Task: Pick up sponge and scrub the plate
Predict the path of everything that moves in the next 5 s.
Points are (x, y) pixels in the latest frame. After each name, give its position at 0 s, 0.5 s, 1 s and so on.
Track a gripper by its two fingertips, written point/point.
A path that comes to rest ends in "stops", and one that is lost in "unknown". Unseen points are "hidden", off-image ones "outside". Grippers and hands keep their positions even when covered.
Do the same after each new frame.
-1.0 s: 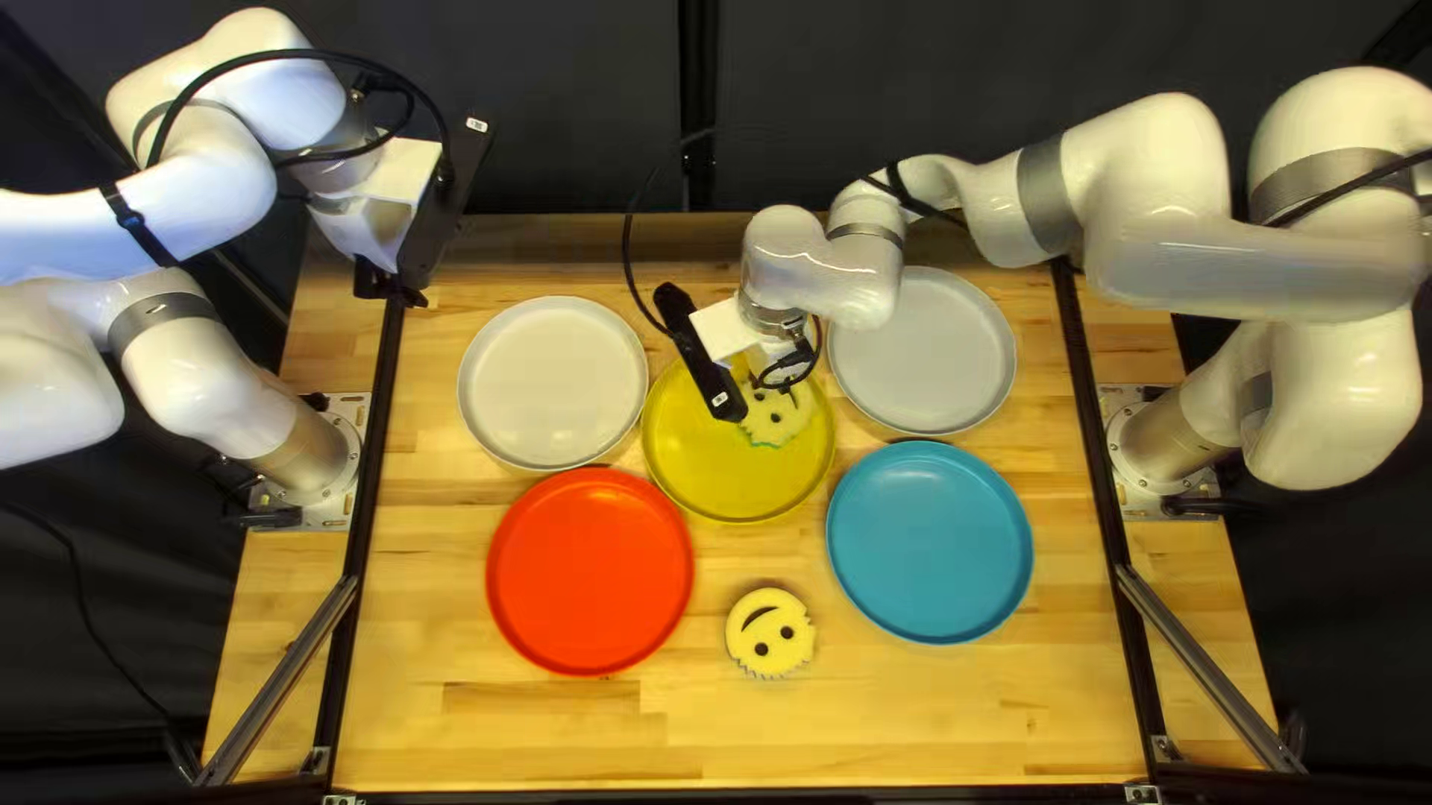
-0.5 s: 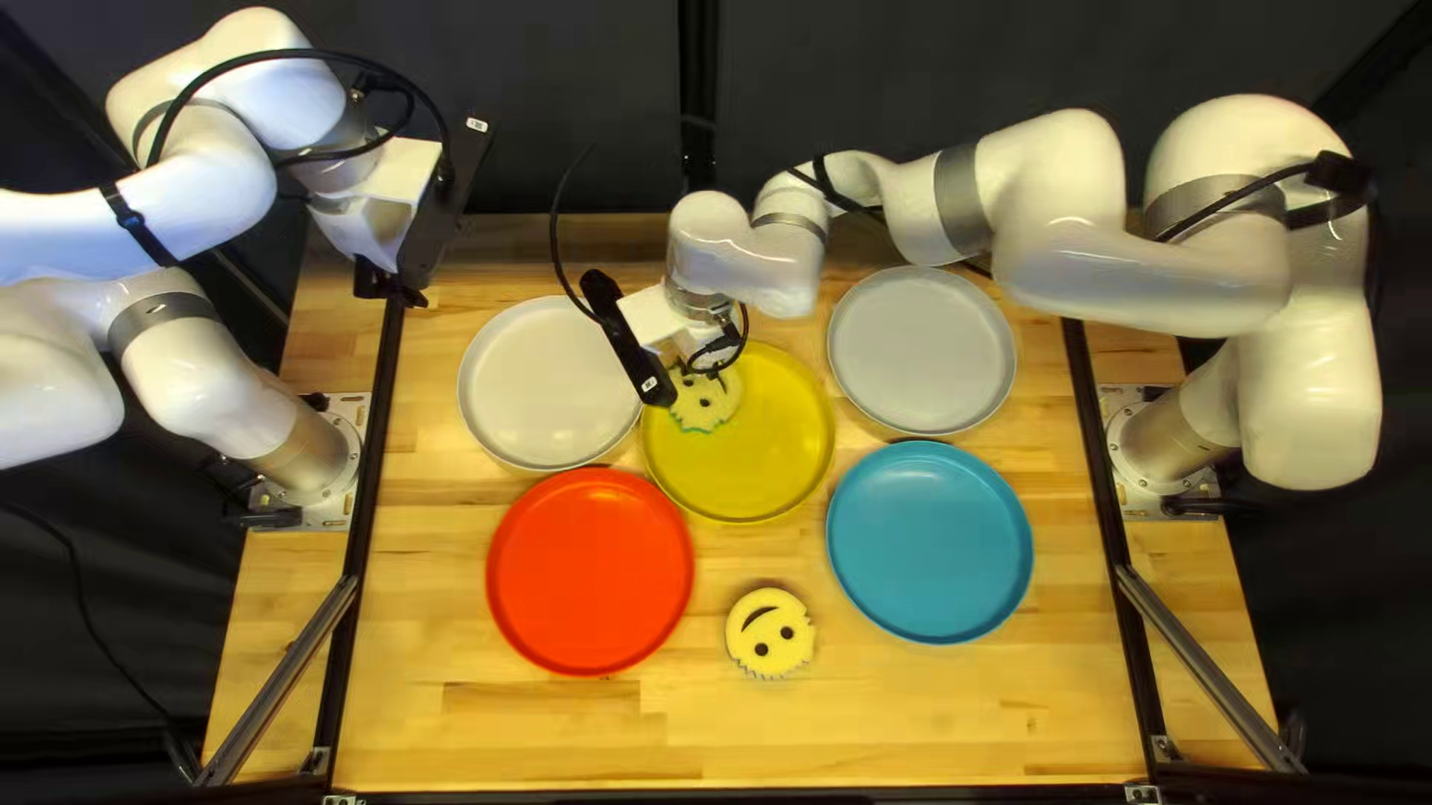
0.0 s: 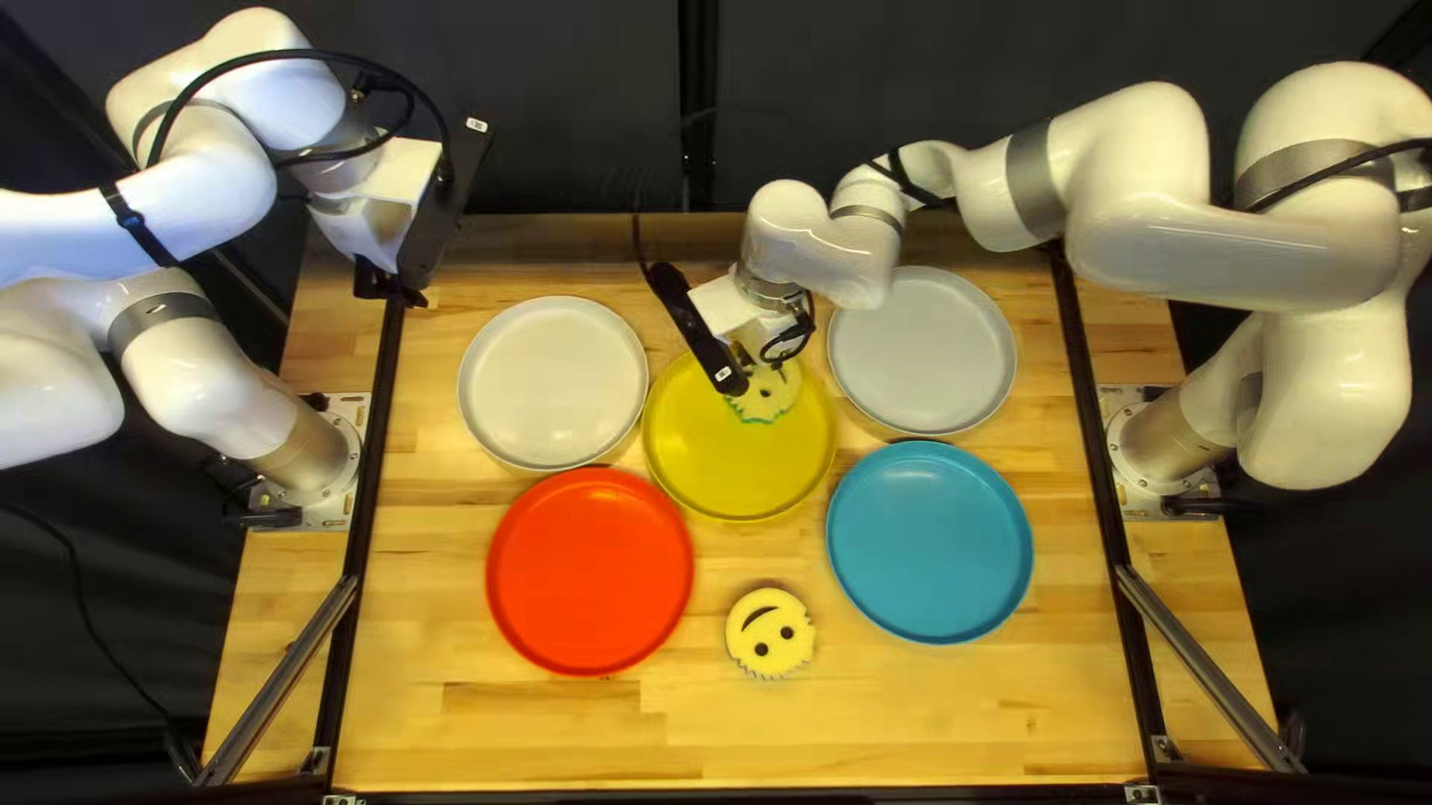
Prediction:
yellow and green smiley sponge: (763, 387) (769, 394) (775, 400) (781, 407) (756, 420) (730, 433) (752, 438) (713, 432) (724, 456) (753, 460) (753, 411)
robot's right gripper: (753, 354)/(753, 354) (734, 356)/(734, 356) (701, 374)/(701, 374) (770, 374)/(770, 374) (699, 371)/(699, 371) (712, 399)/(712, 399) (770, 406)/(770, 406) (703, 403)/(703, 403) (703, 427)/(703, 427) (755, 430)/(755, 430) (712, 386)/(712, 386)

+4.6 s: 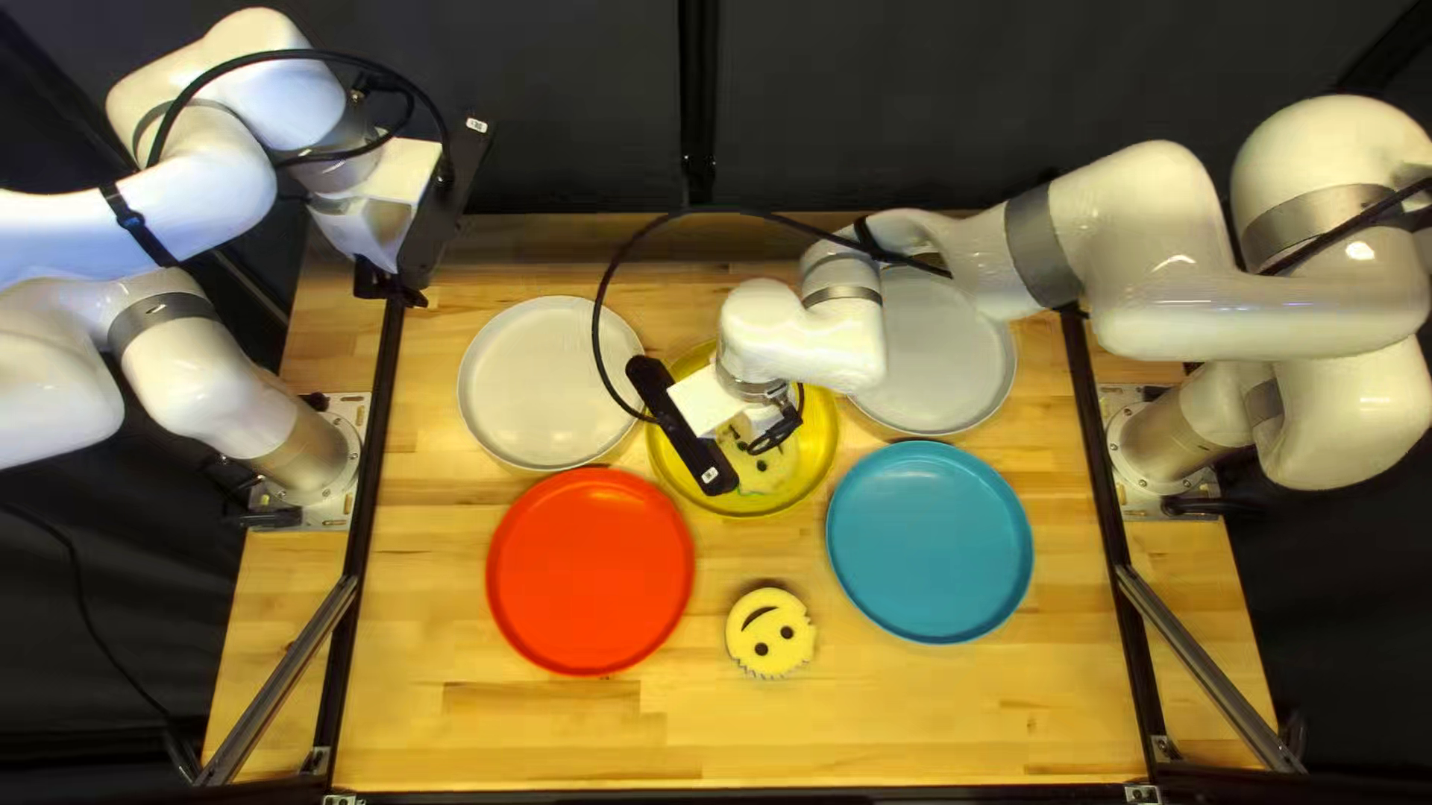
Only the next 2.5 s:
yellow and green smiley sponge: (761, 456) (750, 393) (740, 330) (734, 295) stops
robot's right gripper: (749, 425)/(749, 425) (718, 361)/(718, 361) (754, 290)/(729, 235) (773, 254)/(754, 202) (845, 243)/(828, 189) (948, 209)/(927, 154)

